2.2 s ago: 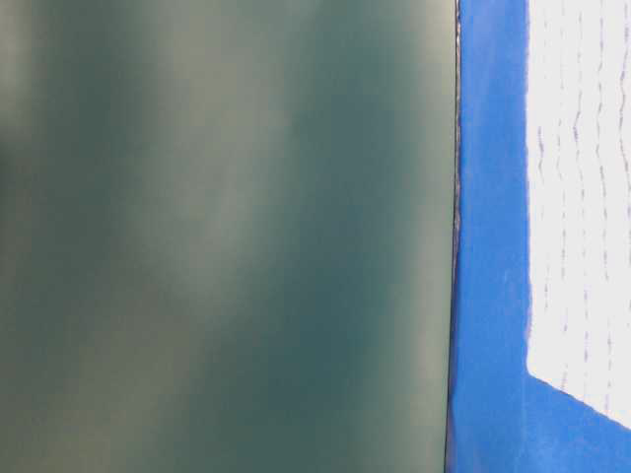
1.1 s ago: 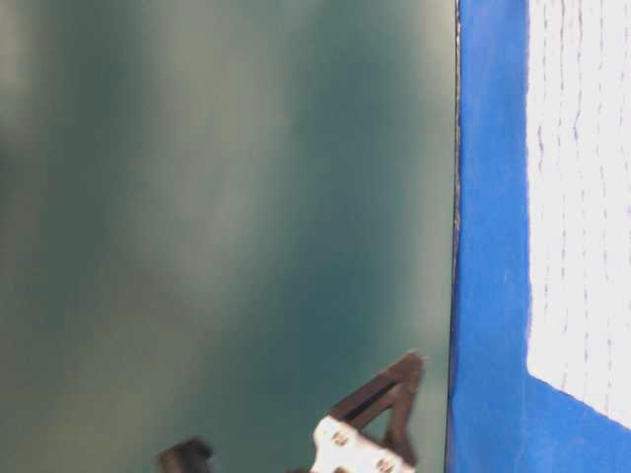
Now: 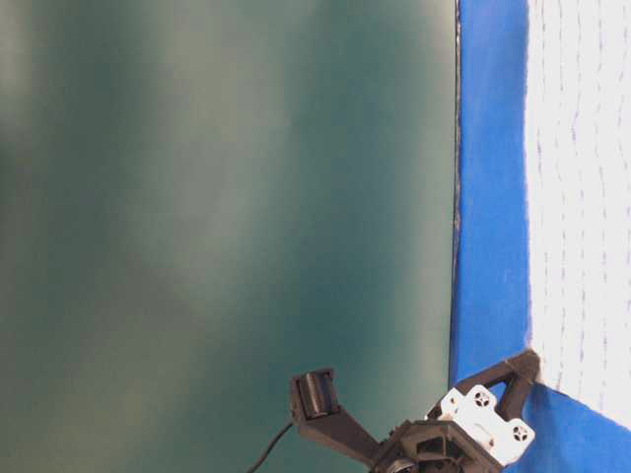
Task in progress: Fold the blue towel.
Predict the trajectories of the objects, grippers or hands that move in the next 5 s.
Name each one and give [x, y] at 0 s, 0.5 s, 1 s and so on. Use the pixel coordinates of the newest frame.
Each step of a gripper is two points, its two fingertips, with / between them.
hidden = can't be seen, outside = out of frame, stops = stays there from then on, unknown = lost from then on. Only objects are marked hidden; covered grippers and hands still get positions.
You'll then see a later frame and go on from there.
white towel with blue stripes: [582, 202] [572, 201] [558, 197] [583, 201] [607, 205] [622, 207] [621, 207] [621, 207] [621, 206] [619, 210] [596, 227]
left gripper: [537, 359]/[531, 352] [509, 356]/[503, 349] [484, 350]/[477, 343] [537, 391]/[526, 378] [591, 432]/[575, 413] [625, 456]/[596, 430] [629, 447]/[589, 419] [629, 425]/[601, 409] [629, 410]/[612, 400] [628, 402]/[624, 396] [585, 418]/[575, 407]

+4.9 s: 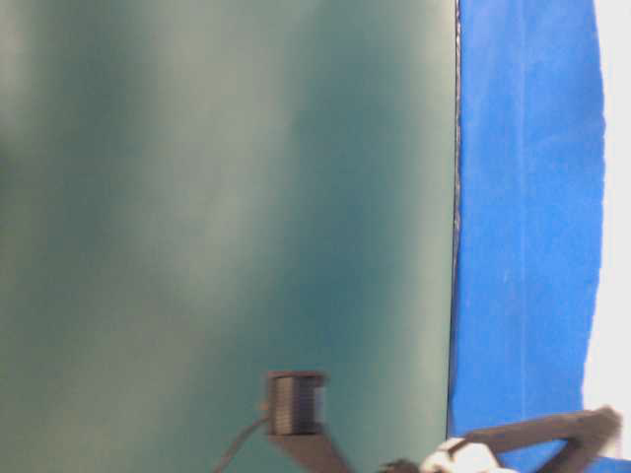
white towel with blue stripes: [613, 227] [533, 227] [519, 229] [522, 134] [513, 107] [537, 35] [573, 39] [558, 136] [562, 150] [565, 160] [566, 163]
left gripper: [620, 421]/[611, 410] [455, 407]/[441, 394] [409, 392]/[398, 382] [432, 231]/[416, 218] [459, 69]/[441, 55] outside outside [629, 115]/[625, 103] [606, 147]/[599, 133] [471, 276]/[453, 253] [345, 352]/[341, 330]
right gripper: outside outside outside [339, 26]/[345, 18] [313, 131]/[319, 123] outside outside [398, 199]/[404, 192] [384, 195]/[391, 188] [308, 145]/[315, 138] outside

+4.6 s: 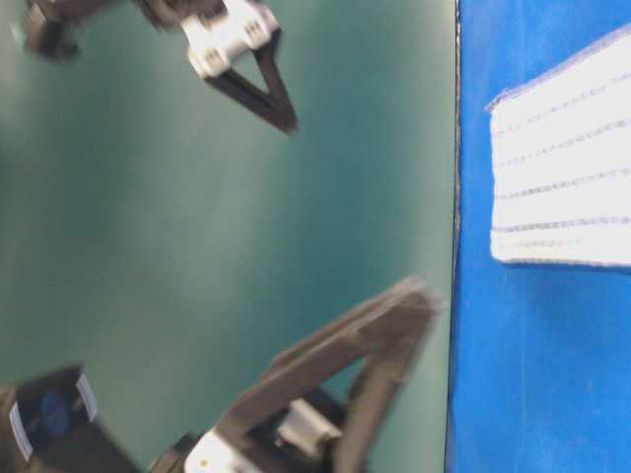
white towel with blue stripes: [566, 163] [566, 163] [566, 163] [566, 163] [566, 163] [566, 163] [566, 163] [561, 164] [540, 167] [537, 160] [537, 151]
left gripper: [439, 306]/[418, 282] [316, 367]/[317, 346] [250, 400]/[264, 382] [319, 322]/[311, 312] [427, 271]/[418, 264] [487, 253]/[480, 231] [509, 238]/[504, 223] [499, 241]/[495, 232] [447, 241]/[442, 233] [449, 237]/[442, 229] [461, 231]/[452, 224]
right gripper: [290, 133]/[297, 126] outside outside [307, 22]/[314, 16] [407, 93]/[415, 86] [474, 119]/[482, 107] [503, 126]/[509, 115] [492, 128]/[498, 119] [443, 128]/[450, 120] [441, 95]/[449, 87] [448, 56]/[457, 47]

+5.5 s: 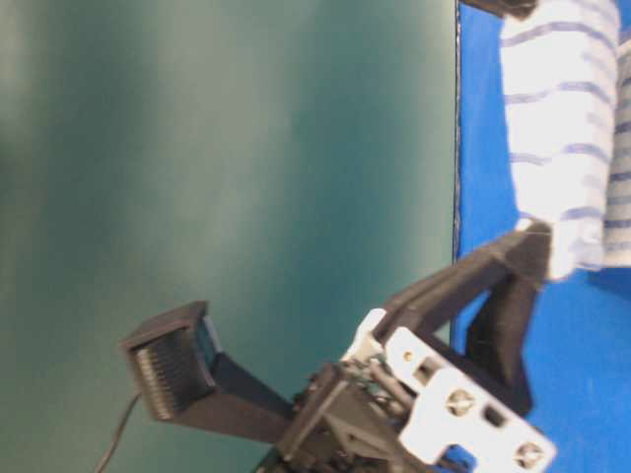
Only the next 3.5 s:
white towel with blue stripes: [570, 136] [598, 144] stops
left gripper: [549, 232]/[538, 224] [625, 247]/[614, 233] [629, 307]/[623, 268] [412, 386]/[403, 362] [281, 433]/[271, 418] outside outside outside
right gripper: [524, 17]/[533, 8] [580, 22]/[592, 10] [580, 14]/[588, 2] outside outside outside outside outside

